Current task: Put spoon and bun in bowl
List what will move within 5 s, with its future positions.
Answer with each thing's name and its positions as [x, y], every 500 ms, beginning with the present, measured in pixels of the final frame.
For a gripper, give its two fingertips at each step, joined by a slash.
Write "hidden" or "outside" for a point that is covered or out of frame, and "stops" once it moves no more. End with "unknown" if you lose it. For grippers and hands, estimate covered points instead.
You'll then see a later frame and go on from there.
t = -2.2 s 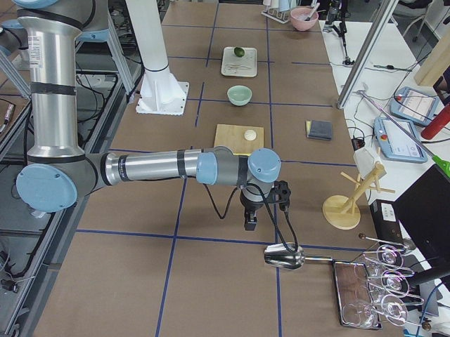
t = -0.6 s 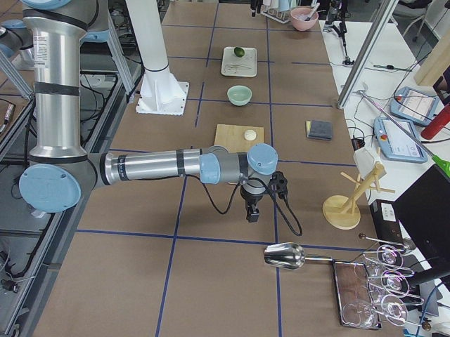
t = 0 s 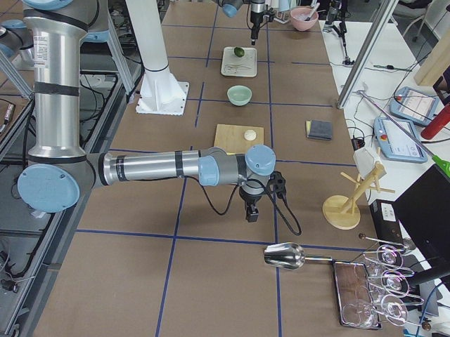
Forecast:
white spoon: [238, 67] [238, 67] [238, 67] [238, 67] [238, 67] [238, 67] [239, 70] [240, 74] [243, 80] [246, 87] hidden
robot's left gripper: [254, 39]/[251, 44] [245, 57]/[243, 63] [242, 62]/[240, 67] [241, 64]/[240, 69] [241, 65]/[240, 69] [241, 66]/[240, 68] [241, 66]/[241, 68] [242, 77]/[242, 78] [245, 89]/[245, 90] stops
robot's right gripper: [244, 195]/[249, 217] [242, 198]/[246, 220] [241, 198]/[245, 220] [241, 198]/[244, 220] [240, 198]/[244, 220] [240, 198]/[244, 220] [241, 198]/[244, 220] [241, 195]/[245, 217] [244, 184]/[249, 206] [246, 166]/[250, 187] [248, 152]/[249, 169]

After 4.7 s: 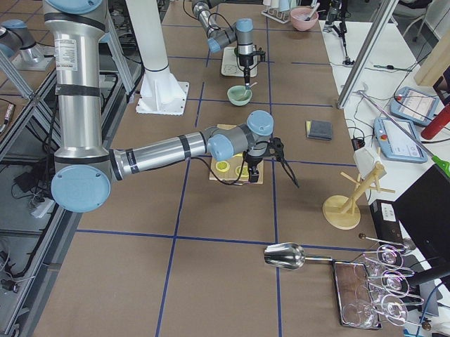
white bun: hidden hidden [250, 135] [250, 135] [250, 135] [251, 135] [251, 135] [249, 122] [246, 109] [244, 95] [237, 93]
robot's left gripper: [246, 89]/[246, 91] [248, 83]/[248, 87] [251, 71]/[251, 74] [250, 66]/[250, 69] [250, 66]/[250, 69] [250, 66]/[250, 69] [250, 66]/[250, 69] [249, 60]/[250, 63] [253, 44]/[254, 47] [256, 34]/[256, 37] [256, 34]/[255, 38]
robot's right gripper: [247, 161]/[250, 180] [248, 142]/[249, 159] [250, 126]/[251, 141] [249, 129]/[250, 143] [250, 128]/[250, 142] [249, 130]/[250, 143] [250, 132]/[250, 141] [251, 130]/[251, 133] [251, 111]/[251, 114] [244, 94]/[243, 99] [240, 89]/[238, 96]

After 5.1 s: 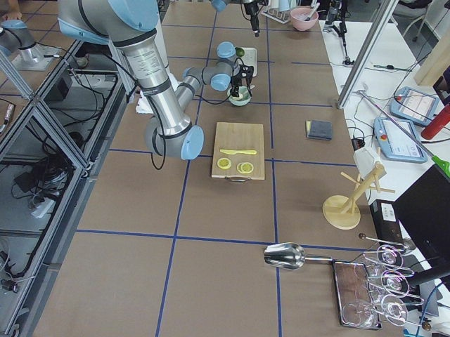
robot's left gripper: [256, 34]/[255, 38] [258, 34]/[256, 38] [265, 22]/[261, 27] outside/[266, 6] outside outside outside outside outside/[251, 1] stops
robot's right gripper: [240, 87]/[237, 97] [240, 88]/[236, 102] [247, 118]/[244, 134] [246, 157]/[247, 176] [235, 189]/[238, 211] [225, 203]/[228, 226] [223, 205]/[226, 229] [224, 204]/[227, 228] stops

